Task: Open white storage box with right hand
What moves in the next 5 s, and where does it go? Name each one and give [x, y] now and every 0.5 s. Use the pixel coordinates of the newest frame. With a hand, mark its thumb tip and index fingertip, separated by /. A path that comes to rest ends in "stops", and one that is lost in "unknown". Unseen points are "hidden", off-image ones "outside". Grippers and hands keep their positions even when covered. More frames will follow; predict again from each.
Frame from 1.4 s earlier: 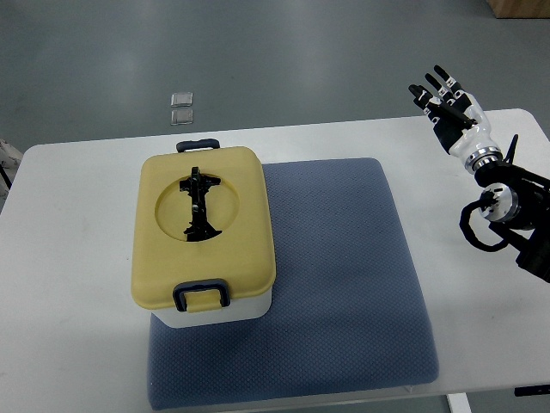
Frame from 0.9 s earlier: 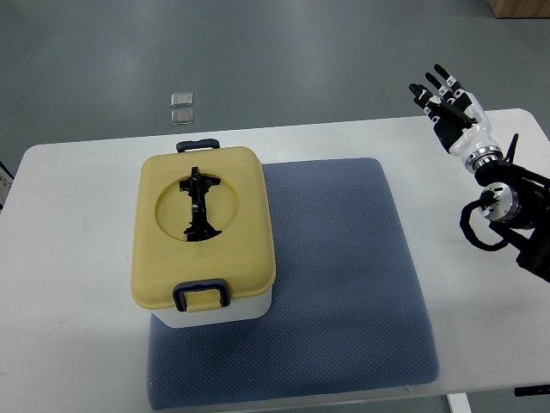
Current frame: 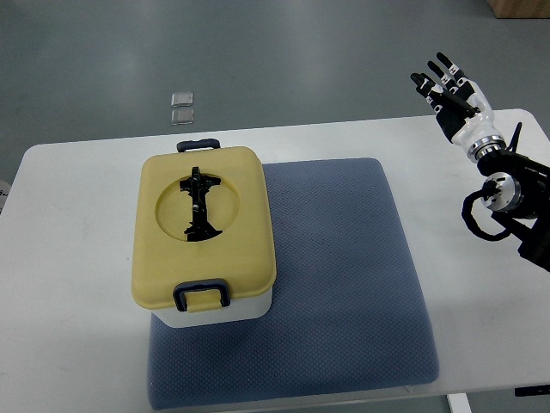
yellow lid with black handle: [203, 224] [203, 224] [203, 224] [203, 224] [203, 224] [203, 224] [204, 225] [202, 221] [221, 170] [285, 145] [335, 165]
white and black robot hand: [431, 94]/[412, 76] [373, 107]/[337, 72] [315, 121]/[262, 68] [263, 140]/[199, 81] [240, 184]/[181, 160] [219, 206]/[175, 208] [214, 203]/[186, 211] [204, 196]/[178, 205] [227, 140]/[199, 142] [300, 114]/[275, 112] [357, 141]/[337, 138]

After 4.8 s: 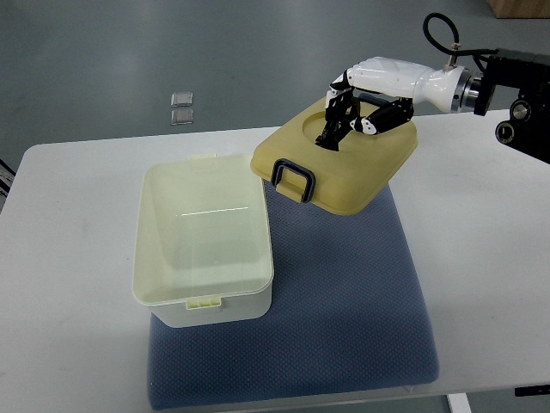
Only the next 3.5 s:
yellow lid with black handle: [336, 152] [334, 185] [348, 205] [344, 213] [344, 220] stops
white and black robot hand: [353, 125]/[332, 122] [364, 167]/[346, 163] [368, 183]/[348, 181] [359, 194]/[340, 191] [352, 215]/[313, 164] [352, 153]/[334, 108] [386, 97]/[381, 75] [425, 93]/[406, 75]

